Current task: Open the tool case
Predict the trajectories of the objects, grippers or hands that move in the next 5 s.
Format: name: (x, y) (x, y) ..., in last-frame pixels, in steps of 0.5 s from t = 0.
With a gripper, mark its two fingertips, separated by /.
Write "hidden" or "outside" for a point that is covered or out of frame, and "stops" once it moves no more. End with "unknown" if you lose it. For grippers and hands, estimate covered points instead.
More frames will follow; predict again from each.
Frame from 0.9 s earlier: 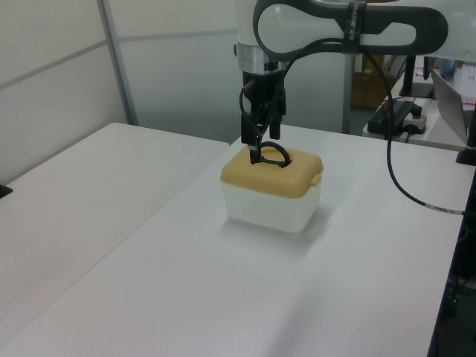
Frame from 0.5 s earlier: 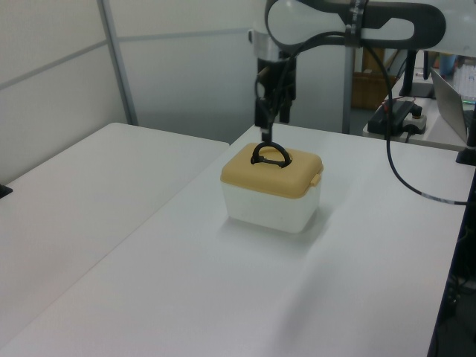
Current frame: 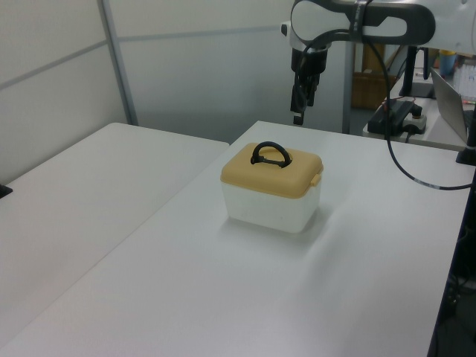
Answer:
tan case lid with black handle: (271, 170) (271, 170) (271, 170) (271, 170) (271, 170) (271, 168) (249, 174) (227, 202) (217, 252) (218, 279) (218, 281)
gripper: (301, 108)/(292, 125) (279, 135)/(270, 151) (276, 142)/(264, 156) (270, 148)/(260, 160) (266, 155)/(263, 159) (265, 155)/(263, 157) (257, 143)/(255, 145) (216, 184)/(214, 186) (211, 242)/(209, 244) (214, 265)/(212, 268) (216, 254)/(208, 267)

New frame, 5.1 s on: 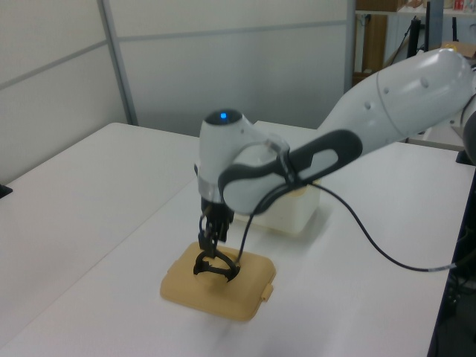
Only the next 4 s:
gripper: (216, 248)/(208, 262) (250, 171)/(234, 193) (282, 140)/(265, 160) (293, 129)/(276, 148) (290, 132)/(274, 151) (287, 135)/(272, 155) stops

